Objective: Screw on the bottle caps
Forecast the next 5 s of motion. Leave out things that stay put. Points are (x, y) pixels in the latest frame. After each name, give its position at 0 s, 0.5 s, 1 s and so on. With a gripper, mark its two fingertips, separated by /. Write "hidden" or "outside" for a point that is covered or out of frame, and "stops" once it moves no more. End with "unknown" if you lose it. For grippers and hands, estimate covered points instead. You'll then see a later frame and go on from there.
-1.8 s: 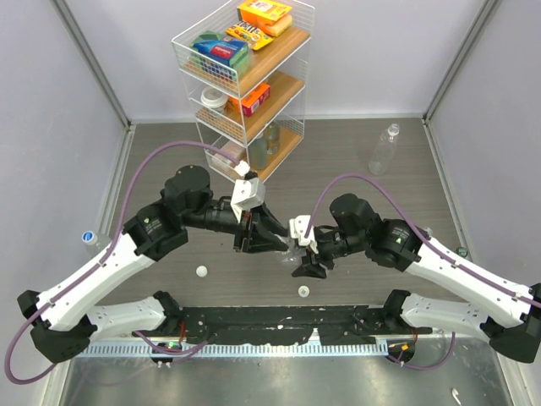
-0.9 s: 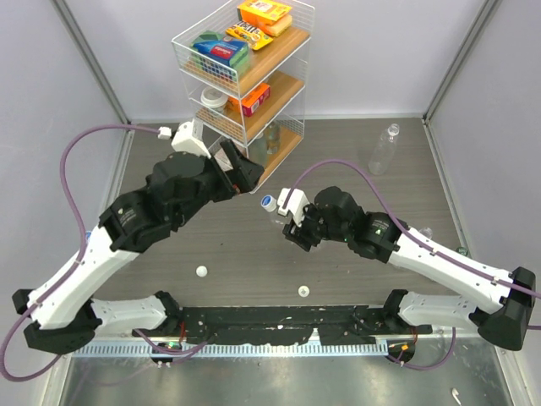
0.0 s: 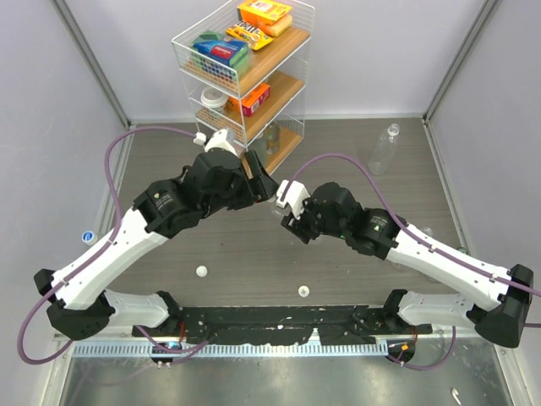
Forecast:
clear plastic bottle: (293, 217) (293, 219) (297, 222) (296, 236) (297, 249) (294, 240) (293, 221) (291, 215) (290, 212) (291, 214) (297, 223)
blue and white bottle cap: (270, 196) (270, 198) (270, 200) (274, 217) (276, 234) (271, 223) (268, 196) (268, 192) (269, 191) (268, 193) (271, 199)
robot's left gripper: (255, 193)/(278, 186) (264, 191)/(273, 188) (268, 194)/(278, 192) (284, 207)/(289, 214) (290, 233)/(289, 245) (288, 219)/(288, 259) (237, 173)/(265, 185) (244, 185)/(272, 176) (254, 188)/(274, 179) (264, 188)/(274, 184) (266, 191)/(275, 188)
robot's right gripper: (288, 227)/(296, 211) (288, 227)/(296, 212) (290, 232)/(297, 216) (294, 247)/(298, 229) (291, 268)/(288, 249) (284, 257)/(283, 238) (283, 232)/(289, 216) (288, 221)/(297, 206) (287, 223)/(295, 208) (287, 224)/(295, 208) (288, 230)/(295, 214)

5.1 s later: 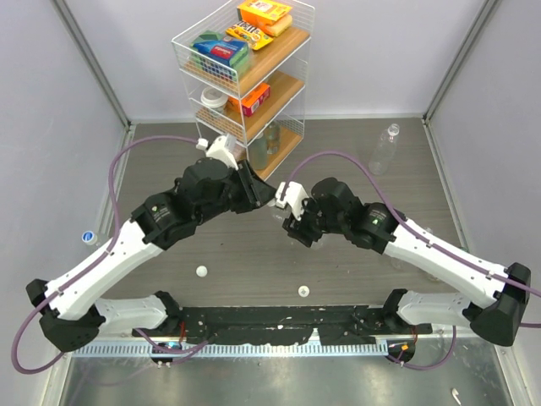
clear plastic bottle: (298, 224) (300, 236) (299, 236) (298, 234) (275, 223) (207, 198) (178, 171) (164, 162) stops
blue and white bottle cap: (271, 200) (276, 216) hidden hidden hidden hidden hidden hidden hidden hidden (153, 144)
robot's left gripper: (269, 194)/(277, 192) (281, 206)/(288, 210) (277, 209)/(294, 223) (282, 213)/(289, 218) (256, 203)/(267, 206) (199, 184)/(210, 181) (161, 143)/(171, 139) (154, 151)/(162, 146) (150, 151)/(161, 145) (146, 157)/(167, 145) (141, 153)/(166, 139)
robot's right gripper: (289, 234)/(295, 218) (293, 250)/(296, 233) (288, 250)/(290, 231) (287, 247)/(290, 230) (284, 243)/(292, 213) (313, 219)/(338, 202) (323, 223)/(348, 208) (316, 227)/(341, 211) stops

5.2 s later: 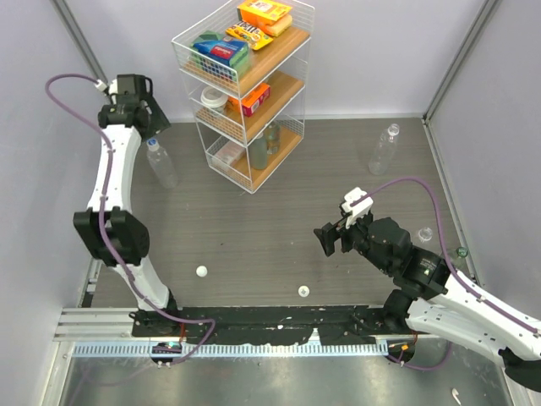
clear bottle with white neck ring: (384, 151) (384, 151) (384, 151) (384, 151) hidden hidden hidden hidden (302, 181) (286, 231) (283, 235)
robot's left gripper: (132, 145)/(159, 129) (147, 151)/(179, 136) (219, 211)/(250, 210) (230, 238)/(260, 235) (227, 242)/(255, 240) (225, 242)/(253, 240) (225, 241)/(253, 240) (234, 238)/(260, 241) (263, 226)/(283, 242) (269, 235)/(286, 250) (282, 237)/(294, 246)
robot's right gripper: (316, 230)/(340, 212) (317, 229)/(341, 212) (318, 228)/(344, 211) (326, 212)/(357, 210) (361, 170)/(388, 178) (373, 150)/(397, 155) (376, 137)/(399, 142) (379, 142)/(394, 144) (299, 177)/(310, 174) (288, 222)/(293, 214) (286, 223)/(291, 216)

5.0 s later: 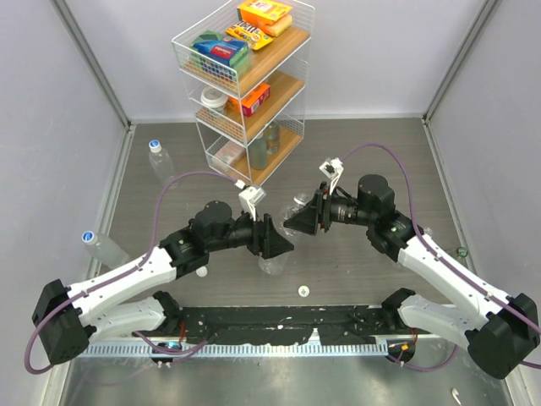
clear bottle with white neck ring: (283, 235) (272, 235) (261, 236) (248, 239) (240, 241) (237, 241) (235, 240) (232, 239) (229, 238) stops
robot's left gripper: (282, 238)/(293, 246) (278, 237)/(287, 243) (251, 241)/(259, 249) (241, 245)/(248, 253) (241, 245)/(251, 251) (236, 244)/(246, 250) (237, 244)/(247, 250) (234, 243)/(245, 248) (228, 240)/(239, 245) stops
robot's right gripper: (286, 223)/(291, 216) (288, 223)/(298, 214) (303, 232)/(318, 226) (303, 289)/(314, 283) (307, 284)/(313, 281) (304, 287)/(310, 284) (303, 291)/(305, 290) (319, 258)/(320, 257) (334, 224)/(334, 223) (319, 232)/(323, 228) (310, 238)/(317, 233)

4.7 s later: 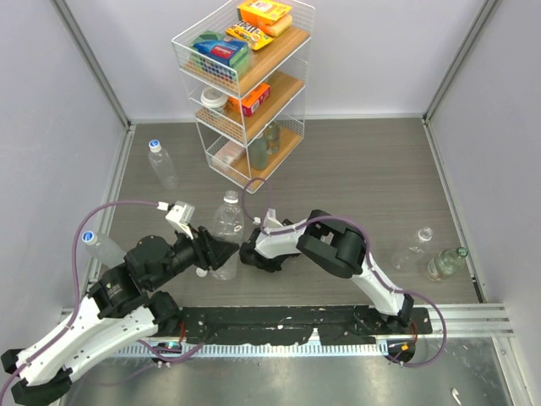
clear bottle with white neck ring: (227, 237) (227, 237) (227, 237) (227, 237) (227, 237) (227, 237) (227, 237) (228, 236) (230, 238) (240, 253) (247, 257)
robot's left gripper: (227, 240)/(238, 244) (227, 240)/(238, 244) (227, 240)/(239, 245) (228, 240)/(239, 245) (227, 240)/(239, 245) (226, 239)/(238, 244) (227, 239)/(238, 243) (231, 238)/(242, 245) (232, 236)/(241, 245) (249, 252)/(254, 266) (246, 251)/(251, 267)
robot's right gripper: (313, 236)/(317, 232) (305, 234)/(318, 230) (317, 224)/(332, 225) (320, 229)/(325, 229) (333, 222)/(336, 222) (340, 221)/(345, 220) (318, 222)/(339, 218) (328, 220)/(351, 223) (328, 221)/(345, 224) (333, 223)/(345, 225) (332, 223)/(341, 224)

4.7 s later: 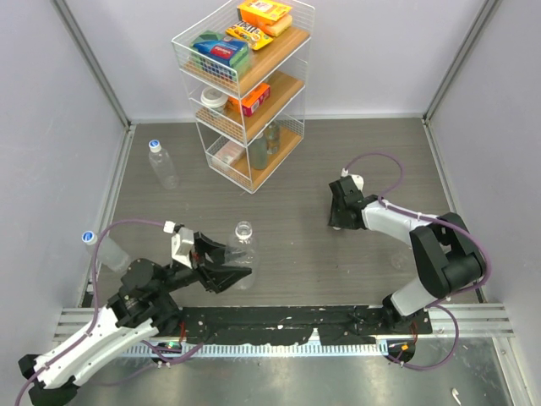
clear bottle with white neck ring: (241, 257) (251, 258) (265, 252) (261, 240) (260, 240) (263, 245) (257, 245) (257, 246) (258, 247) (258, 252) (261, 257)
white bottle cap: (336, 225) (327, 218) (321, 206) (326, 218) (314, 222) (293, 222) (287, 225) (284, 228) (281, 231) (281, 238) (283, 241)
robot's left gripper: (247, 252)/(251, 267) (248, 251)/(253, 268) (267, 246)/(271, 264) (265, 230)/(271, 247) (261, 237)/(265, 254) (261, 242)/(266, 258) (259, 240)/(264, 256) (259, 241)/(264, 257) (260, 242)/(265, 258) (261, 247)/(264, 264) (263, 253)/(266, 269)
robot's right gripper: (335, 223)/(343, 224) (329, 223)/(338, 224) (318, 204)/(325, 201) (325, 219)/(331, 213) (325, 232)/(329, 224) (294, 224)/(298, 217) (286, 228)/(291, 221) (282, 233)/(287, 225) (281, 232)/(286, 225) (280, 240)/(284, 232) (282, 245)/(285, 236)

